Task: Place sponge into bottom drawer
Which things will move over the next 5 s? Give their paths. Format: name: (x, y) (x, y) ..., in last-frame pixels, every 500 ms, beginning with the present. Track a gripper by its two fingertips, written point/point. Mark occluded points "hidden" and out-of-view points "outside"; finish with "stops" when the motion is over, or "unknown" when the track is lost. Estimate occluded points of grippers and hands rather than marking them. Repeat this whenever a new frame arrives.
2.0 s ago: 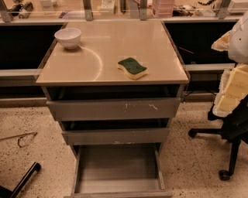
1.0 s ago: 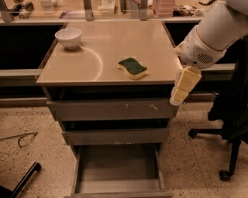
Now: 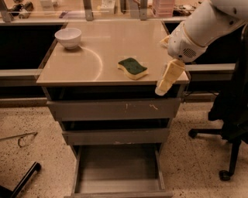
robot gripper: (159, 93)/(160, 42) (150, 89)/(150, 41) (145, 86)/(145, 41) (142, 78)/(145, 37) (138, 74)/(144, 37) (133, 77)/(140, 43) (131, 78)/(138, 46) (131, 80)/(137, 50) (131, 82)/(136, 52) (128, 81)/(133, 55) (126, 80)/(130, 57)

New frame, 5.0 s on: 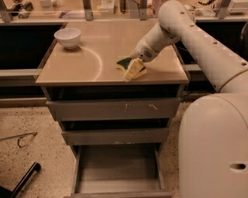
green and yellow sponge: (131, 68) (130, 69) (131, 69) (131, 71) (134, 78) (137, 91) (141, 110) (142, 117) (139, 118) (133, 128) (128, 138)
robot gripper: (126, 80)/(130, 57) (126, 80)/(128, 59) (127, 81)/(128, 58) (128, 83)/(129, 58) (131, 91)/(131, 65) (135, 104)/(134, 78) (139, 124)/(138, 96) (140, 131)/(140, 104) (137, 132)/(138, 106) (131, 141)/(132, 116) (126, 150)/(128, 127)

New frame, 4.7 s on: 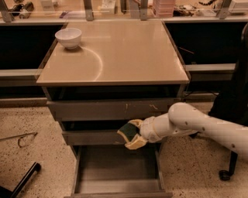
green and yellow sponge: (130, 133) (127, 140) (125, 151) (122, 163) (121, 171) (121, 172) (120, 175) (120, 177) (120, 172) (119, 169) (118, 170)
robot gripper: (128, 147)/(129, 122) (124, 152)/(127, 129) (122, 163)/(124, 141) (120, 174)/(122, 153) (119, 182)/(121, 162) (118, 183)/(122, 163) (117, 186)/(122, 166) (116, 187)/(122, 169) (115, 181)/(123, 165) (115, 177)/(124, 162) (114, 178)/(122, 163)

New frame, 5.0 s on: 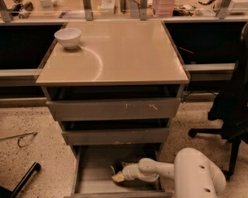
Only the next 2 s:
robot gripper: (114, 178)/(122, 163) (113, 179)/(121, 164) (113, 179)/(121, 164) (113, 181)/(122, 164) (112, 186)/(124, 162)

